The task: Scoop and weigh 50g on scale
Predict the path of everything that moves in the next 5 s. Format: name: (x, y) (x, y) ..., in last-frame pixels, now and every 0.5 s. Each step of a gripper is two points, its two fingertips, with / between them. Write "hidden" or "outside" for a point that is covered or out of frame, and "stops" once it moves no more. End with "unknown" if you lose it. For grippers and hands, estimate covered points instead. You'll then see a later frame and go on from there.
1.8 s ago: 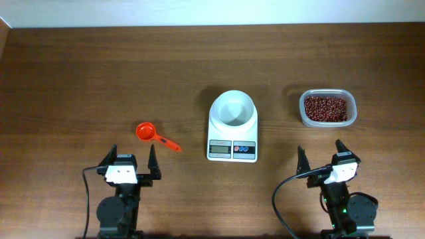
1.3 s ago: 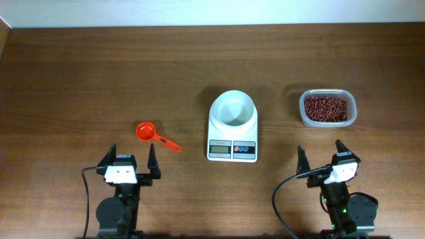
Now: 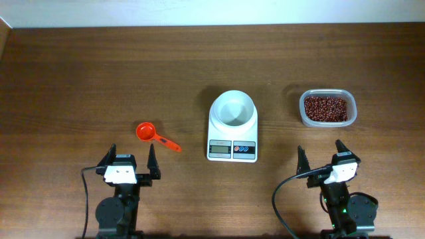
robot's left gripper: (116, 144)/(152, 144) (114, 143)/(151, 143) (110, 141)/(148, 141) (107, 129)/(146, 130) (107, 119)/(146, 120) (111, 117)/(149, 118) (110, 112)/(149, 114) (109, 111)/(148, 113) (109, 108)/(148, 109) (124, 105)/(159, 107) (118, 136)/(148, 120)

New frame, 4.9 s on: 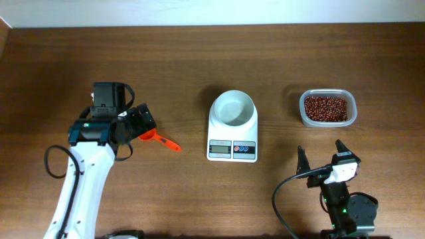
orange measuring scoop: (156, 136) (156, 136) (156, 136) (156, 136) (156, 136) (157, 135) (160, 136) (163, 139) (165, 143) (168, 145) (192, 154)
robot's left gripper: (118, 134)/(148, 118) (112, 135)/(143, 118) (113, 134)/(142, 116) (117, 140)/(144, 122) (125, 142)/(142, 129) (141, 136)/(141, 136) (137, 134)/(137, 134) (145, 139)/(145, 139) (149, 144)/(149, 144) (150, 145)/(150, 145) (174, 159)/(174, 159)
robot's right gripper: (300, 147)/(335, 141) (300, 147)/(335, 141) (300, 147)/(335, 141) (300, 147)/(335, 141) (300, 147)/(335, 141) (300, 147)/(335, 141) (300, 147)/(335, 141) (300, 147)/(335, 141) (283, 157)/(295, 153) (268, 159)/(276, 165) (232, 176)/(244, 173)

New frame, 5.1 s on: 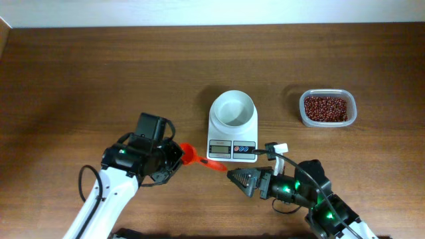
orange measuring scoop: (198, 157) (213, 165) (221, 170) (222, 171) (224, 170) (226, 172) (228, 175) (230, 173) (246, 157) (268, 141) (283, 142)
robot's left gripper: (181, 162)/(181, 162) (200, 175)/(200, 175) (202, 176)/(202, 176) (203, 177)/(203, 177) (203, 175)/(203, 175) (204, 172)/(204, 172) (193, 182)/(214, 163) (190, 182)/(216, 161) (195, 176)/(223, 159) (185, 176)/(213, 159) (185, 176)/(213, 159)
robot's right gripper: (229, 174)/(242, 173) (221, 175)/(229, 173) (222, 176)/(225, 175) (224, 175)/(225, 175) (223, 175)/(226, 174) (224, 175)/(225, 175) (228, 179)/(228, 179) (228, 179)/(228, 179) (251, 160)/(251, 160) (280, 143)/(280, 143) (289, 146)/(289, 146)

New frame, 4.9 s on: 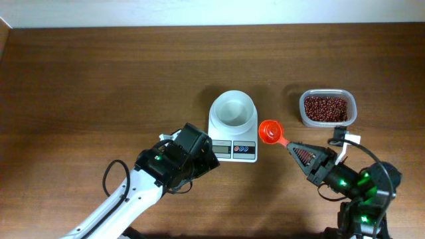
orange measuring scoop: (281, 139) (292, 152) (302, 165) (307, 170) (307, 170) (307, 170) (307, 173) stops
robot's left gripper: (185, 176)/(213, 159) (185, 176)/(213, 159) (185, 176)/(213, 159) (186, 174)/(214, 158) (171, 145)/(200, 167) (169, 140)/(193, 167) (166, 140)/(191, 167) (167, 140)/(190, 167) (171, 139)/(192, 168) (160, 134)/(183, 161) (163, 134)/(185, 161)
robot's right gripper: (290, 144)/(290, 144) (299, 138)/(299, 138) (304, 166)/(304, 166) (308, 172)/(308, 172) (308, 172)/(308, 172) (308, 172)/(308, 172) (307, 175)/(307, 175) stops

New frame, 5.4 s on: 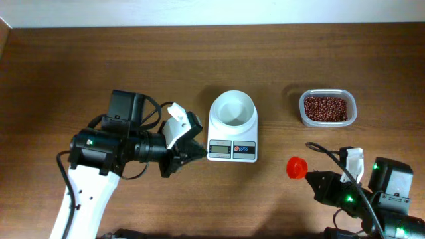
orange measuring scoop: (308, 173) (313, 167) (315, 161) (316, 160) (317, 158) (317, 155) (316, 151) stops
robot's left gripper: (205, 149)/(207, 155) (242, 145)/(242, 145) (241, 147)/(241, 147) (239, 146)/(239, 146) (236, 152)/(236, 152) (193, 145)/(222, 168) (197, 142)/(217, 174) (240, 150)/(240, 150) (239, 147)/(239, 147) (239, 147)/(239, 147) (226, 156)/(226, 156)
robot's right gripper: (308, 175)/(308, 175) (313, 168)/(313, 168) (315, 163)/(315, 163) (316, 162)/(316, 162) (317, 159)/(317, 159) (318, 156)/(318, 156) (316, 149)/(316, 149) stops

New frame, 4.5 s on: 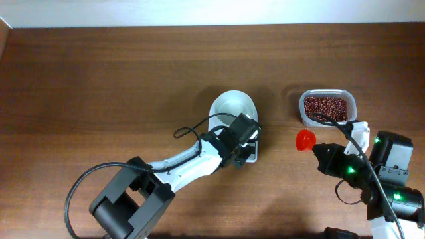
orange measuring scoop: (315, 148) (315, 148) (309, 150) (307, 155) stops
robot's left gripper: (239, 147)/(239, 147) (226, 156)/(226, 156) (183, 140)/(213, 161) (185, 142)/(211, 173) (183, 134)/(202, 166) (183, 132)/(201, 164) (183, 132)/(201, 164) (183, 132)/(201, 164) (183, 132)/(201, 164) (181, 129)/(200, 161) (174, 130)/(191, 162)
robot's right gripper: (315, 147)/(315, 147) (315, 147)/(315, 147) (310, 150)/(310, 150) (307, 155)/(307, 155) stops

